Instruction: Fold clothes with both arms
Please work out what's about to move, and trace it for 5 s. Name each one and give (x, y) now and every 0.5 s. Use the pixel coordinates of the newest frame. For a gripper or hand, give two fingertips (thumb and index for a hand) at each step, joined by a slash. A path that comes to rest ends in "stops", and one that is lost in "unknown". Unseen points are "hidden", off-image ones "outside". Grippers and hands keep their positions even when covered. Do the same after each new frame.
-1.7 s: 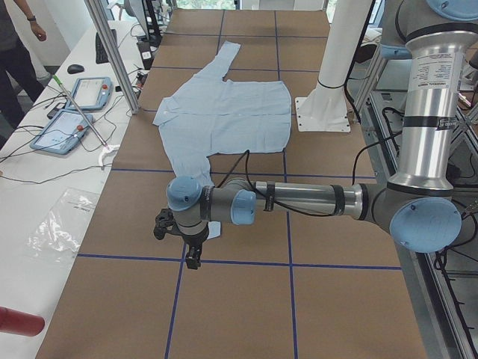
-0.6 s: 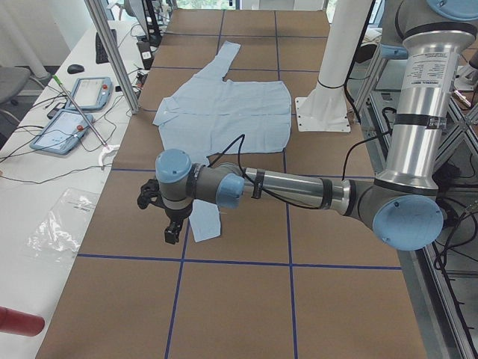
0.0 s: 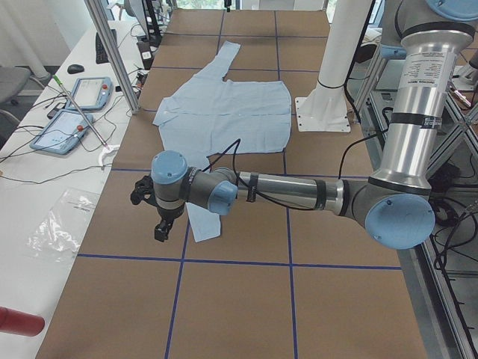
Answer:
robot's right gripper: (229, 13)/(227, 9) (226, 25)/(225, 20) (228, 37)/(227, 31) (230, 44)/(228, 39) (229, 45)/(228, 41) (228, 44)/(228, 43) (227, 42)/(227, 42) (224, 36)/(224, 36) (222, 41)/(222, 41) (221, 67)/(221, 67) (210, 80)/(210, 80)

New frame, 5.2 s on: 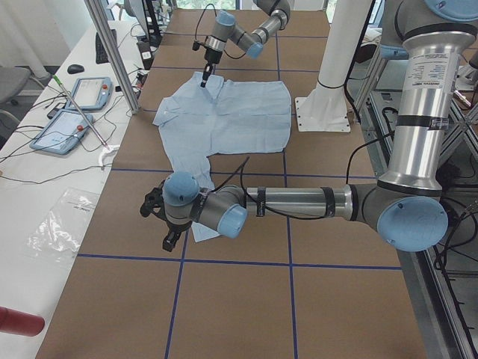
robot's left gripper: (172, 245)/(186, 222) (172, 254)/(185, 231) (172, 255)/(186, 232) (170, 254)/(184, 231) (168, 254)/(180, 229) (173, 241)/(178, 217) (195, 234)/(194, 212) (209, 240)/(206, 219) (211, 240)/(209, 221) (212, 237)/(210, 224) (214, 238)/(213, 226)
robot's right gripper: (202, 88)/(202, 88) (197, 107)/(197, 107) (196, 112)/(196, 112) (192, 113)/(193, 109) (192, 110)/(194, 104) (200, 91)/(204, 84) (209, 66)/(212, 58) (216, 57)/(217, 49) stops

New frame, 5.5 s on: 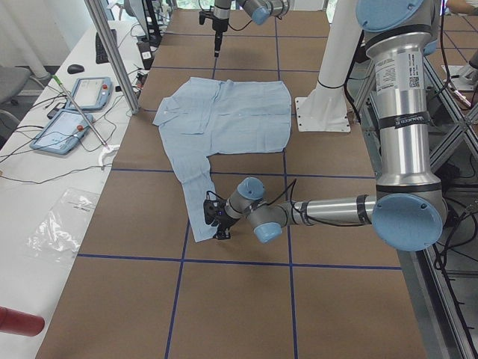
light blue shirt: (218, 130) (218, 130) (218, 130) (218, 130) (218, 129) (219, 126) (220, 123) (222, 120) stops
robot's left gripper: (215, 237)/(213, 226) (216, 237)/(215, 227) (217, 237)/(216, 229) (216, 231)/(216, 231) (216, 220)/(216, 220) (206, 182)/(206, 182) (193, 136)/(193, 136) (198, 102)/(198, 102) (207, 76)/(207, 76) (214, 81)/(214, 81) (221, 85)/(221, 85)
robot's right gripper: (217, 57)/(218, 49) (217, 57)/(218, 49) (217, 57)/(218, 49) (217, 56)/(218, 48) (218, 56)/(219, 48) (225, 53)/(225, 44) (230, 48)/(228, 38) (233, 47)/(231, 37) stops

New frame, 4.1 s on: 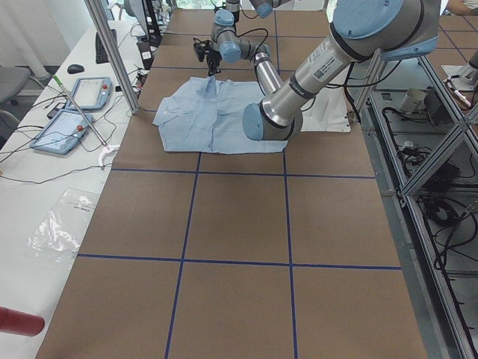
human hand on the right: outside outside outside outside outside outside outside (27, 65)/(31, 67) (30, 66)/(34, 67) (34, 67)/(38, 68) (43, 69)/(48, 70)
human hand on the left: outside outside outside outside outside (18, 98)/(15, 104) (27, 97)/(28, 101) (35, 96)/(40, 99) outside outside outside
robot's left gripper: (210, 76)/(210, 76) (216, 83)/(216, 83) (223, 85)/(222, 85) (228, 88)/(225, 76) (231, 97)/(228, 82) (239, 106)/(238, 91) (244, 109)/(244, 93) (247, 106)/(246, 89) stops
robot's right gripper: (234, 45)/(232, 37) (233, 45)/(232, 37) (233, 45)/(231, 37) (232, 44)/(231, 36) (233, 43)/(231, 35) (238, 49)/(237, 42) (251, 62)/(251, 55) (268, 78)/(268, 70) (274, 85)/(274, 77) (275, 86)/(275, 79) (278, 87)/(278, 81)

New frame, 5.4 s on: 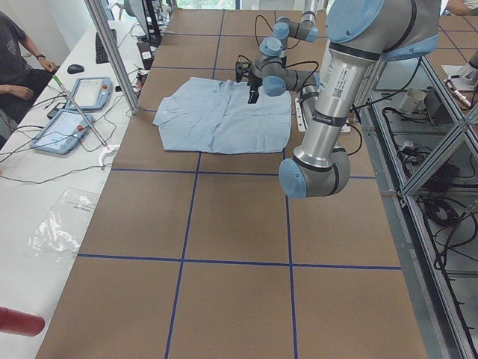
human hand on the right: (51, 70)/(55, 72) (52, 64)/(57, 63) (54, 59)/(59, 56) (53, 63)/(58, 62) (53, 68)/(57, 69) (53, 71)/(56, 74) stops
human hand on the left: (30, 91)/(33, 96) (23, 92)/(26, 96) (18, 92)/(21, 95) (28, 88)/(31, 92) (37, 85)/(40, 88) (45, 81)/(48, 84) (47, 79)/(50, 82) (50, 76)/(52, 79) stops
robot's left gripper: (249, 103)/(249, 87) (249, 103)/(249, 87) (249, 108)/(248, 92) (257, 134)/(255, 120) (273, 147)/(271, 135) (278, 150)/(276, 142) (279, 152)/(278, 146) (280, 152)/(279, 147) (282, 152)/(281, 147) (282, 148)/(282, 148) (282, 144)/(282, 144)
robot's right gripper: (279, 87)/(279, 82) (279, 84)/(279, 84) (279, 83)/(279, 83) (279, 82)/(279, 82) (278, 83)/(278, 83) (278, 82)/(278, 82) (278, 82)/(278, 82) (277, 81)/(277, 81) (277, 80)/(277, 80) (276, 80)/(276, 80) (271, 75)/(271, 75)

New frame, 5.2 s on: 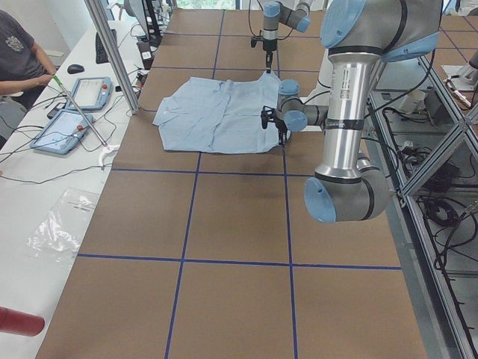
light blue shirt: (223, 116) (222, 116) (221, 115) (219, 115) (216, 115) (213, 114) (203, 114) (198, 112) (193, 110) stops
robot's left gripper: (281, 144)/(281, 144) (276, 143)/(276, 143) (271, 142)/(271, 142) (269, 142)/(269, 142) (265, 138)/(265, 138) (249, 122)/(249, 122) (225, 112)/(225, 112) (195, 118)/(195, 117) (177, 121)/(177, 121) (172, 123)/(172, 123) (166, 126)/(166, 126)
robot's right gripper: (269, 74)/(269, 74) (266, 70)/(266, 70) (262, 67)/(262, 67) (260, 64)/(260, 64) (257, 62)/(257, 62) (247, 59)/(247, 59) (227, 53)/(227, 53) (201, 45)/(201, 45) (189, 49)/(189, 49) (186, 58)/(186, 58) (185, 63)/(185, 62)

